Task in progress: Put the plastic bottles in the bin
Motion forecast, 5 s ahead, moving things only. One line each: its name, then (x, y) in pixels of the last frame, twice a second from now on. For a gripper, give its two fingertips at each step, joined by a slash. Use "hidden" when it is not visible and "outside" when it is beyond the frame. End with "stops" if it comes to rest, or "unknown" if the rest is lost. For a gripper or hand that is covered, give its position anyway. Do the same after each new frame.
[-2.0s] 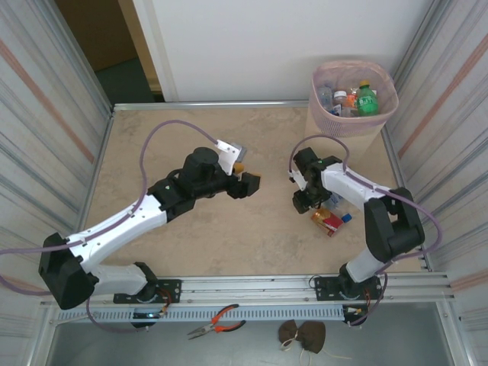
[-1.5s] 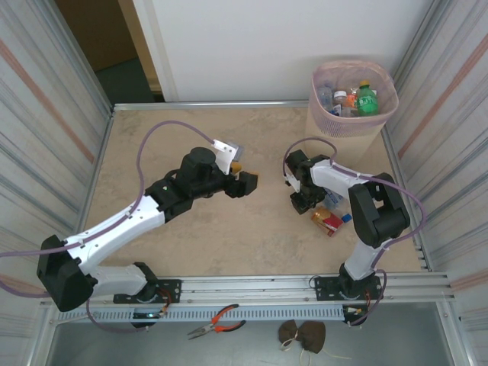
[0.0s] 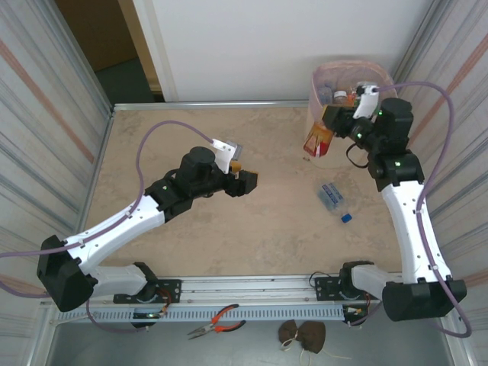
amber bottle with red label: (320, 134) (352, 99) (353, 100) (353, 111) (355, 115) stops
clear bottle with blue cap: (332, 200) (332, 200) (332, 200) (332, 200) (332, 200) (332, 200) (332, 200) (332, 200) (332, 200) (332, 200) (334, 173)
robot's right gripper: (325, 107)/(333, 107) (378, 66)/(383, 71) (376, 77)/(380, 82) (368, 83)/(378, 94) (371, 76)/(383, 86) (340, 105)/(357, 107) (317, 165)/(336, 157) (315, 197)/(332, 184) (317, 195)/(334, 184) (318, 195)/(331, 188) (316, 189)/(327, 182)

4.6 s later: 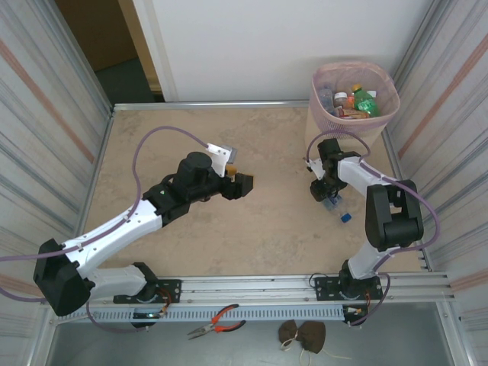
clear bottle with blue cap: (332, 200) (335, 166) (338, 132) (342, 98) (359, 78) (368, 66) (362, 68) (358, 69) (353, 72) (347, 78) (346, 81)
robot's right gripper: (319, 195)/(331, 188) (314, 188)/(325, 180) (309, 159)/(322, 150) (335, 88)/(350, 81) (361, 58)/(376, 53) (367, 58)/(380, 51) (353, 64)/(371, 52) (353, 53)/(372, 39) (361, 41)/(369, 39) (350, 75)/(356, 74) (352, 74)/(362, 73)

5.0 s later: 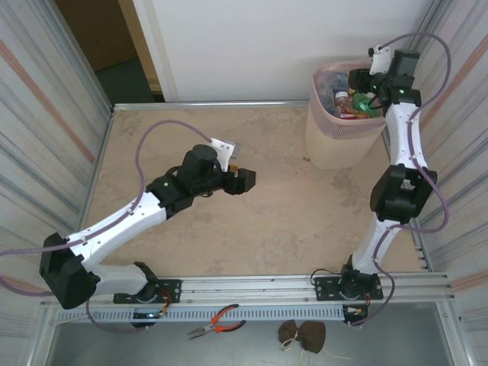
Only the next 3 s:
robot's left gripper: (238, 168)/(255, 175) (197, 161)/(225, 170) (154, 176)/(183, 178) (144, 178)/(172, 180) (150, 170)/(176, 173) stops
robot's right gripper: (352, 74)/(362, 73) (355, 98)/(371, 96) (334, 156)/(358, 154) (329, 174)/(355, 175) (326, 170)/(350, 171) stops

